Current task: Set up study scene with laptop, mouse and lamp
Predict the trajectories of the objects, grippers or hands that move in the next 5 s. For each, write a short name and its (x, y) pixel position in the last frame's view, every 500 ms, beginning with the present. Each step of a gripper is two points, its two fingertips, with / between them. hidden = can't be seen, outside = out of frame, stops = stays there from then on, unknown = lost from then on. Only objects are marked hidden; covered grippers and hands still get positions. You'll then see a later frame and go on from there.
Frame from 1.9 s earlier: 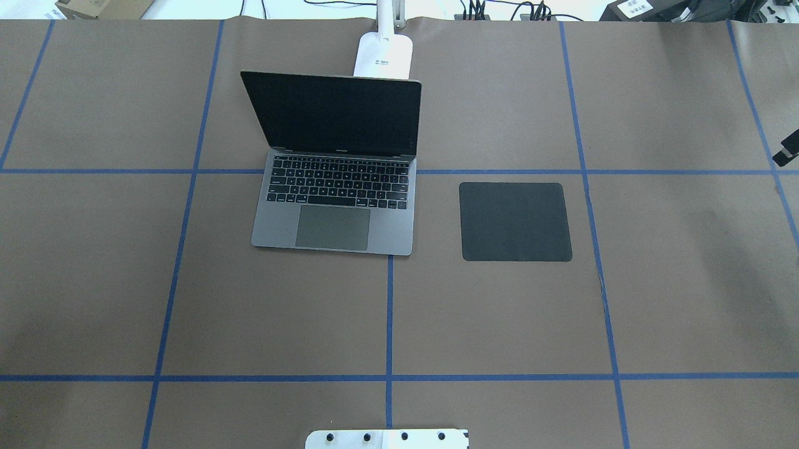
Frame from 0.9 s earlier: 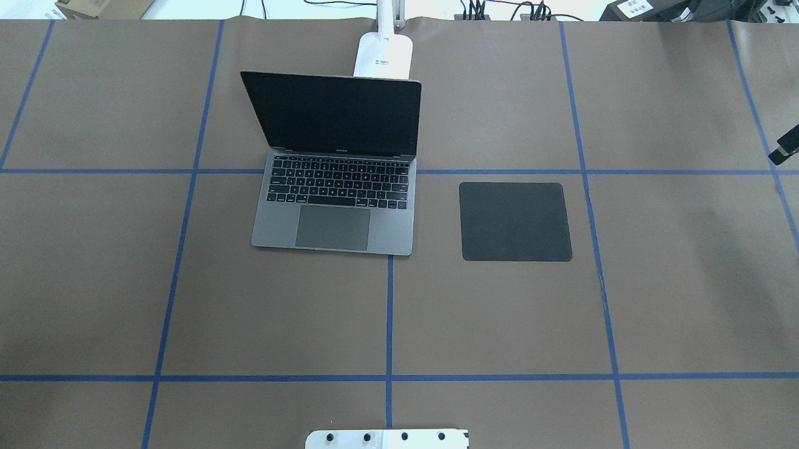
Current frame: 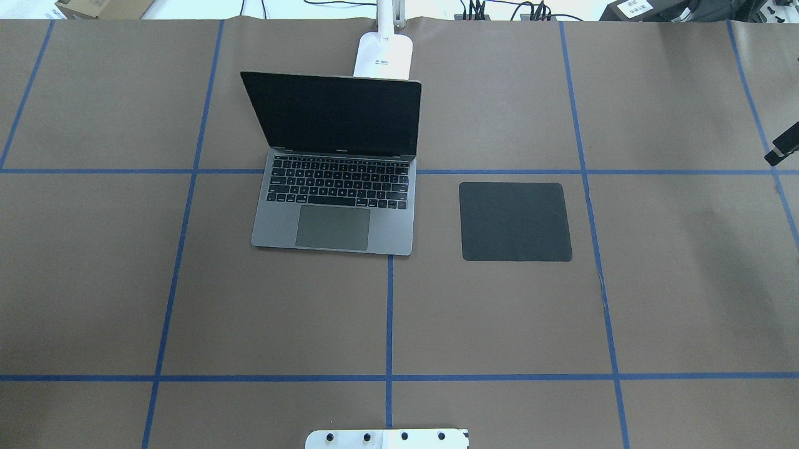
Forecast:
white computer mouse: hidden hidden (2, 446) (59, 429) (143, 386) (229, 331) (299, 298) (407, 253) (481, 219) (495, 213) (497, 222)
robot's left gripper: outside outside outside (38, 446)/(69, 439) (129, 389)/(159, 385) (219, 329)/(250, 327) (321, 283)/(353, 281) (410, 246)/(441, 243) (461, 219)/(491, 218) (477, 217)/(506, 217) (483, 223)/(513, 220)

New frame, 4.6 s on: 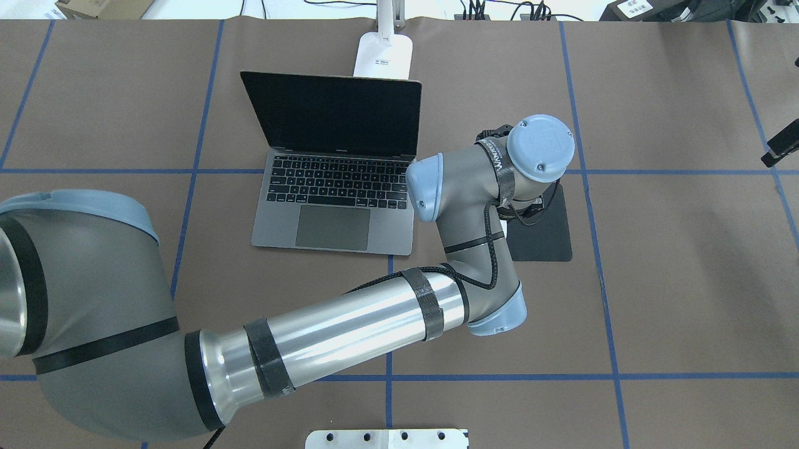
robot's left gripper: (477, 219)/(507, 218) (483, 224)/(513, 221) (483, 229)/(512, 225) (481, 229)/(513, 225) (479, 223)/(525, 218) (411, 222)/(461, 220) (246, 217)/(296, 224) (36, 193)/(85, 211) outside outside outside
robot's right gripper: (767, 161)/outside (766, 161)/outside (766, 162)/outside (765, 163)/outside (764, 164)/outside (763, 162)/outside (762, 159)/outside (766, 160)/outside (777, 155)/outside (793, 158)/outside outside

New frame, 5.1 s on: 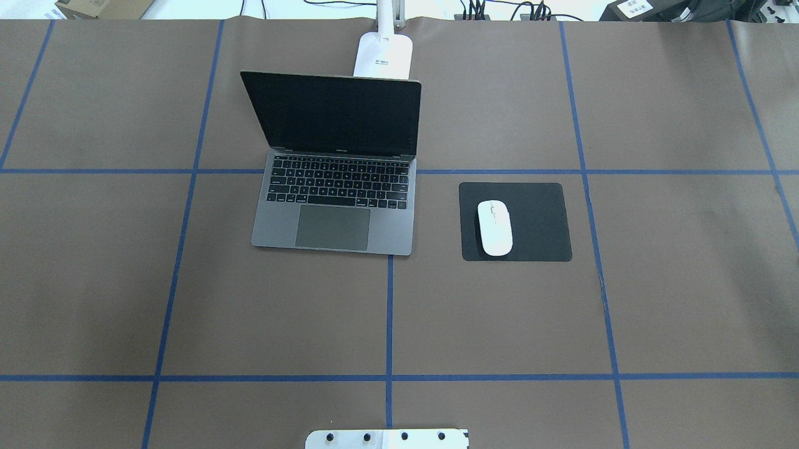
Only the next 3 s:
robot's right gripper: outside outside outside outside outside outside (798, 141)/outside

